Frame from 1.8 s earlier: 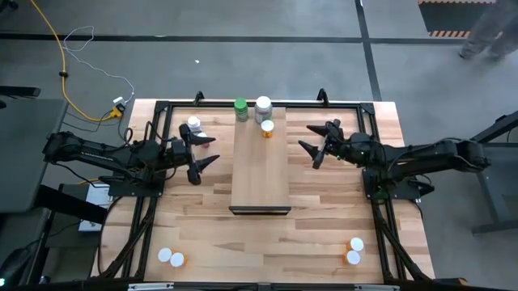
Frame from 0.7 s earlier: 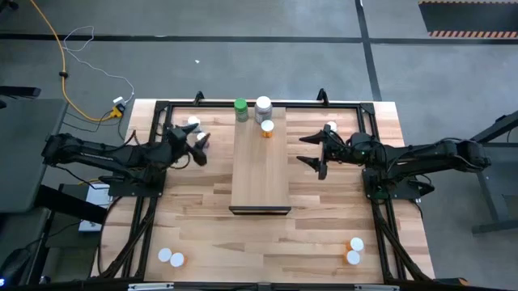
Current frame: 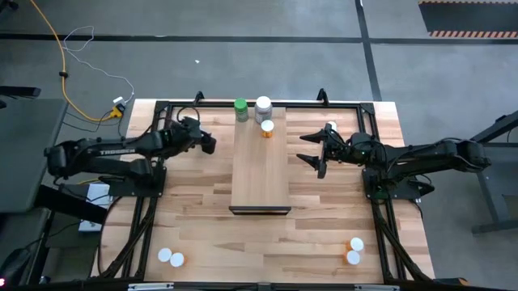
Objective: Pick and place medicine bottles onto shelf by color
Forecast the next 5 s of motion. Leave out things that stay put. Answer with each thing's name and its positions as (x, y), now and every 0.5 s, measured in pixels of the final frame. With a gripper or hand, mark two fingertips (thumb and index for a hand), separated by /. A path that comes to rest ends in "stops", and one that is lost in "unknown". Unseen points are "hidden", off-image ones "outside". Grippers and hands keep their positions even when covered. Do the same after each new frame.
pink bottle with white cap: hidden hidden hidden hidden hidden (212, 135) (230, 131) (249, 132) stops
robot's left gripper: (200, 130)/(211, 135) (197, 132)/(208, 137) (200, 136)/(211, 141) (201, 136)/(210, 140) (204, 132)/(211, 136) (208, 129)/(214, 135) (230, 124)/(235, 131) (250, 126)/(253, 134) (247, 120)/(251, 129) stops

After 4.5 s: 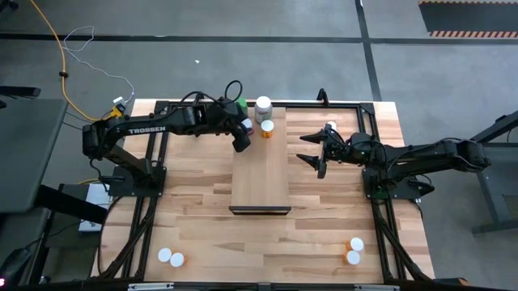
robot's left gripper: (247, 120)/(251, 128) (246, 119)/(253, 131) (234, 105)/(241, 118) (219, 130)/(223, 144) (215, 134)/(217, 148) stops
robot's right gripper: (296, 154)/(299, 138) (296, 154)/(299, 138) (296, 154)/(299, 138) (296, 154)/(299, 138) (296, 154)/(299, 138) (298, 143)/(304, 130) (323, 124)/(337, 123) (322, 123)/(336, 123) (322, 126)/(336, 126) (327, 126)/(334, 126) (314, 122)/(321, 120)

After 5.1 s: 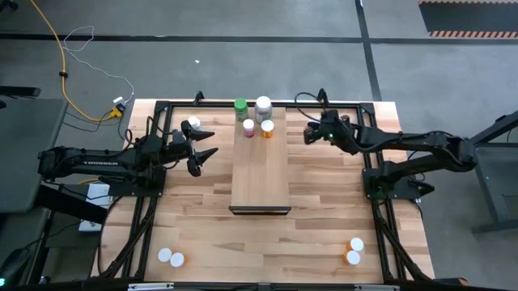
small white bottle: hidden (296, 143) (284, 142) (274, 142) (274, 142) (274, 142) (274, 144) stops
robot's right gripper: (308, 124)/(316, 121) (291, 143)/(297, 137) (275, 143)/(281, 136) (268, 143)/(276, 135) (269, 143)/(277, 134) (268, 143)/(279, 131) (270, 156)/(280, 141) (290, 151)/(300, 136) (293, 147)/(300, 132) (287, 157)/(291, 141) (288, 156)/(288, 155)

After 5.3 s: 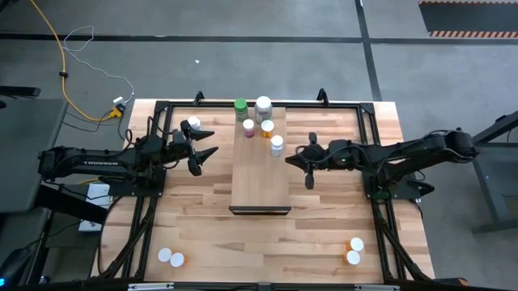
robot's left gripper: (215, 133)/(218, 147) (215, 133)/(218, 147) (215, 133)/(218, 147) (215, 133)/(218, 147) (215, 133)/(218, 147) (215, 133)/(218, 148) (215, 134)/(219, 148) (194, 123)/(206, 128) (190, 117)/(203, 120) stops
robot's right gripper: (284, 160)/(285, 159) (276, 158)/(276, 157) (276, 148)/(276, 148) (278, 153)/(278, 153) (280, 158)/(280, 158) (280, 155)/(280, 155) (307, 138)/(307, 138) stops

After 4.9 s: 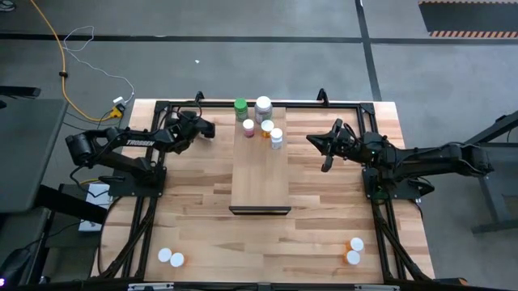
hand on the left: outside outside outside outside (162, 287)/(151, 274) (166, 285)/(158, 270) (167, 284)/(160, 268) (165, 283)/(157, 269) (158, 286)/(150, 276) (159, 287)/(150, 274) (163, 284)/(155, 267)
robot's left gripper: (191, 119)/(204, 121) (201, 123)/(212, 130) (201, 122)/(210, 132) (193, 124)/(195, 137) (197, 121)/(196, 134) (200, 124)/(196, 135) (203, 123)/(199, 135) (202, 125)/(200, 132) (195, 118)/(194, 124) (198, 116)/(197, 122) (202, 116)/(199, 130)

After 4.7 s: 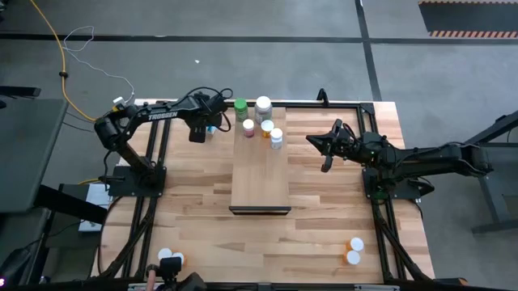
white bottle with blue label: (207, 128) (207, 128) (207, 129) (208, 130) (208, 131) (208, 131) hidden (208, 97) (210, 118) (214, 141) (220, 147)
hand on the left: (162, 286)/(152, 270) (164, 282)/(156, 264) (166, 280)/(159, 262) (168, 279)/(162, 263) (170, 278)/(164, 264) (170, 279)/(163, 265) (164, 283)/(155, 269) outside outside outside outside
robot's left gripper: (200, 114)/(199, 125) (201, 116)/(197, 130) (201, 113)/(197, 127) (204, 121)/(199, 134) (206, 121)/(202, 134) (206, 122)/(202, 135) (203, 122)/(201, 132) (201, 95)/(204, 106) (213, 112)/(213, 125) (219, 138)/(217, 151) (223, 140)/(225, 153)
robot's right gripper: (306, 137)/(306, 137) (306, 137)/(306, 137) (306, 137)/(306, 137) (306, 137)/(306, 137) (306, 137)/(306, 137) (306, 137)/(306, 137) (306, 137)/(306, 137) (306, 137)/(306, 137) (305, 137)/(305, 137) (288, 150)/(288, 142) (247, 168)/(249, 150)

